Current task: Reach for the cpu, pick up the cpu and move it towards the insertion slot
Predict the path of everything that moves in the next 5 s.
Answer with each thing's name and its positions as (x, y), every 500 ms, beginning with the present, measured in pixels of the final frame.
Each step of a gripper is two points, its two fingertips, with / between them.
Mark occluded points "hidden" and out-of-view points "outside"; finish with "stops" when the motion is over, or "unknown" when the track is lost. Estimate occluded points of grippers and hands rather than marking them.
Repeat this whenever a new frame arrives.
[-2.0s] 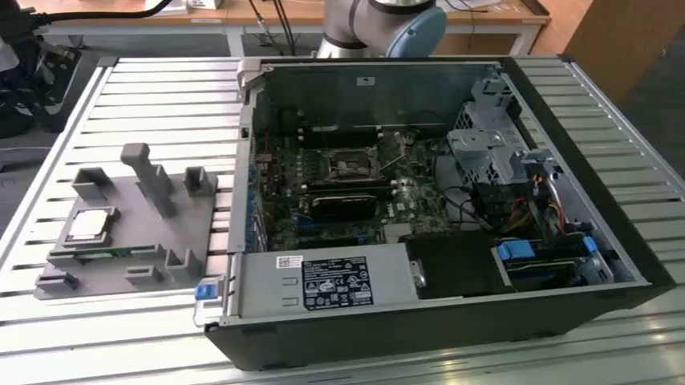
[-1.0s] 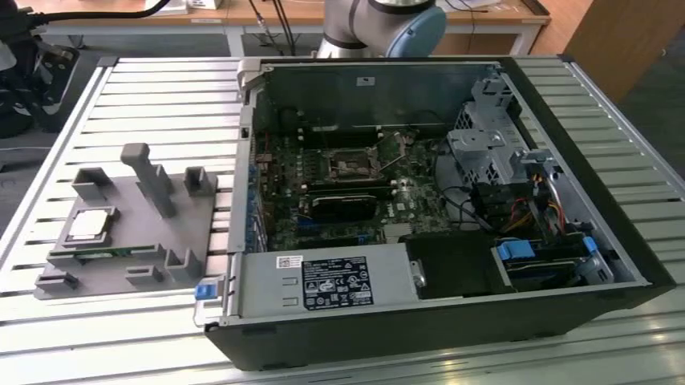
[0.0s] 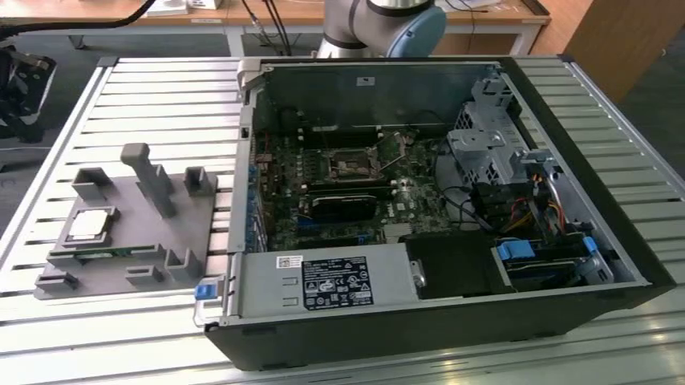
gripper: (40, 134)/(39, 134) (49, 144)/(26, 145) (57, 150)/(18, 152) (68, 153)/(10, 157) (72, 158)/(10, 162) (76, 165)/(15, 169) (79, 170)/(19, 175) (83, 176)/(24, 180) (87, 180)/(29, 185) (89, 185)/(32, 189) (90, 189)/(33, 194)

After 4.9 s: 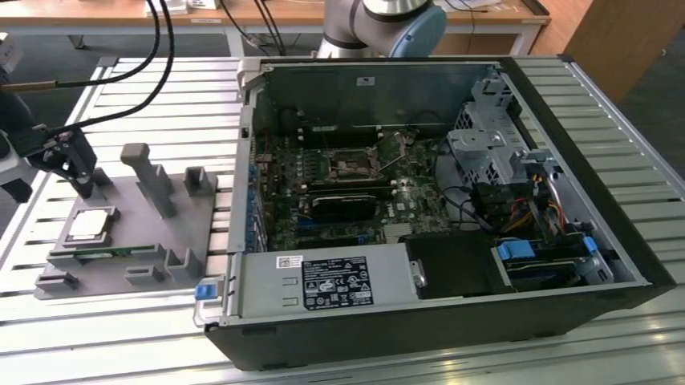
gripper: (90, 189)/(33, 193) (91, 193)/(35, 198) (94, 197)/(39, 202) (97, 201)/(43, 206) (100, 205)/(47, 210) (103, 208)/(51, 212) (104, 211)/(53, 216) (108, 214)/(57, 219) (111, 216)/(62, 220) stops

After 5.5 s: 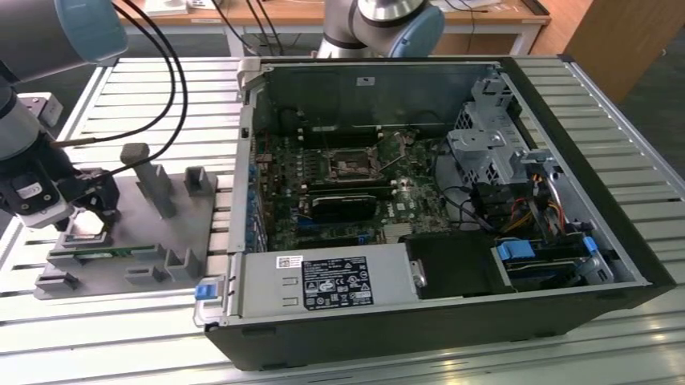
square silver CPU: (89, 224) (89, 224) (89, 224) (89, 224) (86, 221) (82, 217) (76, 212) (70, 205) (62, 197) (51, 187) (40, 175)
gripper: (113, 219)/(70, 223) (114, 220)/(72, 224) (111, 221)/(75, 225) (111, 222)/(76, 225) (109, 221)/(76, 224) (106, 217)/(72, 220) (101, 211)/(67, 214) (95, 204)/(60, 207) (88, 196)/(51, 199) (79, 185)/(41, 188) (69, 174)/(30, 177)

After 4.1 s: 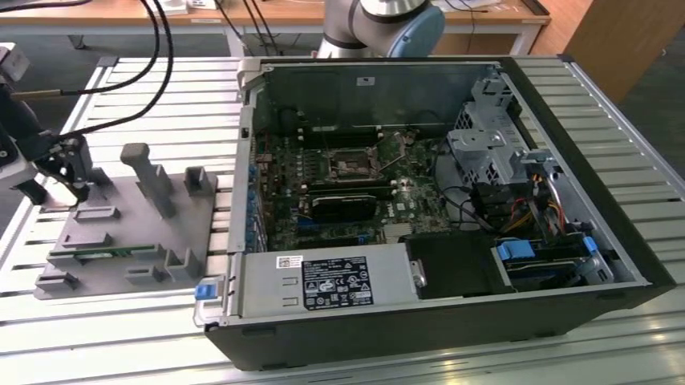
square silver CPU: (60, 196) (49, 184) (38, 173) (27, 162) (16, 149) (5, 134) hidden hidden hidden hidden hidden
gripper: (86, 194)/(49, 197) (77, 183)/(39, 186) (67, 171)/(27, 174) (56, 159)/(15, 162) (45, 146)/(1, 148) (32, 131)/outside (18, 115)/outside (12, 108)/outside (13, 107)/outside (23, 107)/outside (46, 107)/outside

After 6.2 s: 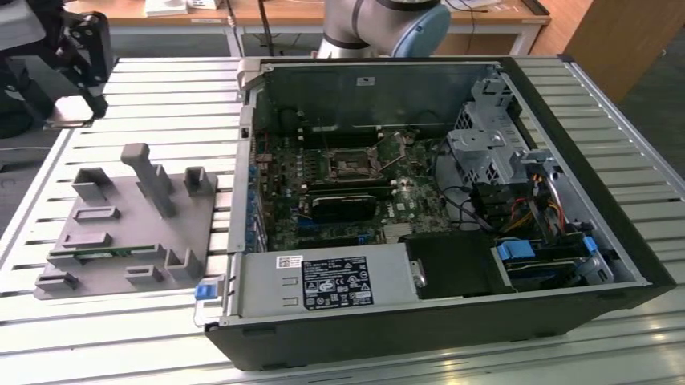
square silver CPU: (71, 111) (94, 111) (118, 111) (141, 111) (164, 112) (187, 113) (209, 113) (230, 114) (251, 115) (272, 117) (289, 117)
gripper: (103, 107)/(56, 110) (125, 107)/(80, 109) (148, 107)/(104, 110) (170, 108)/(127, 110) (192, 108)/(149, 110) (214, 109)/(172, 111) (235, 110)/(194, 112) (256, 111)/(215, 113) (276, 112)/(237, 114) (296, 114)/(257, 116) (311, 114)/(273, 116)

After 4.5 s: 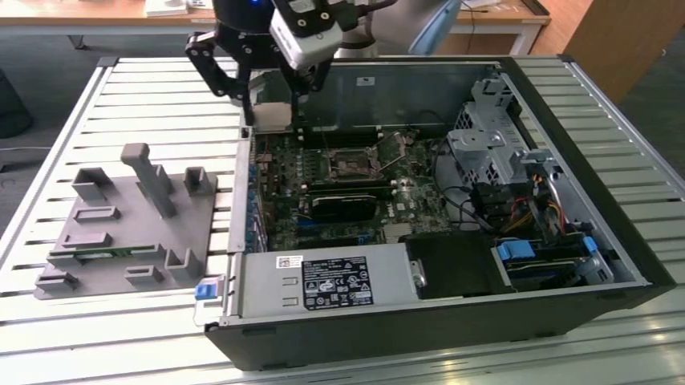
square silver CPU: (272, 117) (289, 117) (307, 118) (326, 119) (330, 113) (334, 106) (337, 100) (341, 94) (346, 90) (352, 85) (358, 81)
gripper: (296, 114)/(257, 116) (311, 114)/(273, 116) (329, 114)/(291, 116) (347, 115)/(311, 117) (363, 115)/(327, 117) (364, 109)/(329, 111) (363, 100)/(328, 102) (362, 92)/(327, 94) (361, 85)/(327, 86) (365, 80)/(332, 81) (375, 78)/(342, 79)

